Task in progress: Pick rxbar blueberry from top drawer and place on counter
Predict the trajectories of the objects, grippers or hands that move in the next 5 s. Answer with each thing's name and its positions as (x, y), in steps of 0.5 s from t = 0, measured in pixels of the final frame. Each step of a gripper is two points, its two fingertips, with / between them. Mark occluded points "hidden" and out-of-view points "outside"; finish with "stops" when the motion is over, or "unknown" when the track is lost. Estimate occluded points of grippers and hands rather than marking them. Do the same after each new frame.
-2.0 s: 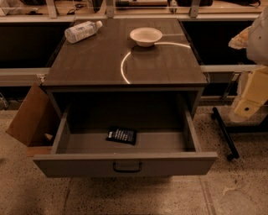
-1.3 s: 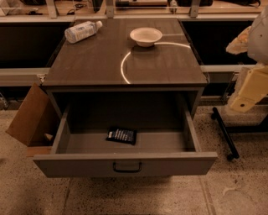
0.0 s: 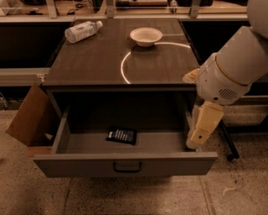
robot gripper with yellow fingers: (191, 146)/(184, 79) (186, 148)/(180, 85) (175, 153)/(170, 96) (152, 158)/(157, 109) (145, 158)/(153, 112) (143, 155)/(151, 110) (138, 149)/(147, 106) (133, 146)/(143, 106) (129, 145)/(139, 106) (126, 145)/(136, 107) (123, 147)/(133, 110)

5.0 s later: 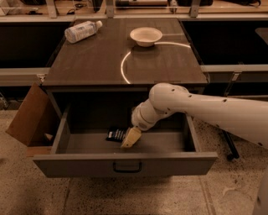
dark blue rxbar snack bar: (121, 136) (121, 136) (121, 136) (121, 136) (121, 136) (123, 133) (130, 128) (136, 124) (139, 116) (143, 99) (148, 81)
robot gripper with yellow fingers: (123, 147)/(133, 110) (120, 150)/(130, 113) (118, 153)/(129, 115) (118, 149)/(126, 120) (118, 142)/(122, 127) (120, 139)/(124, 125) (126, 133)/(129, 118) (132, 130)/(135, 114) (134, 124)/(137, 107) (139, 108)/(142, 89) (144, 92)/(147, 71)

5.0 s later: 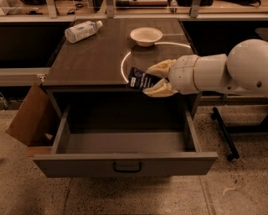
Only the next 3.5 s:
dark blue rxbar snack bar: (148, 81) (148, 71) (150, 55) (152, 53) (155, 52) (152, 66) stops
robot gripper with yellow fingers: (144, 92)/(147, 71) (143, 80)/(148, 61) (145, 61)/(150, 45) (147, 58)/(152, 43) (149, 56)/(155, 43) (148, 64)/(161, 39) (153, 71)/(175, 30) (160, 67)/(185, 24)

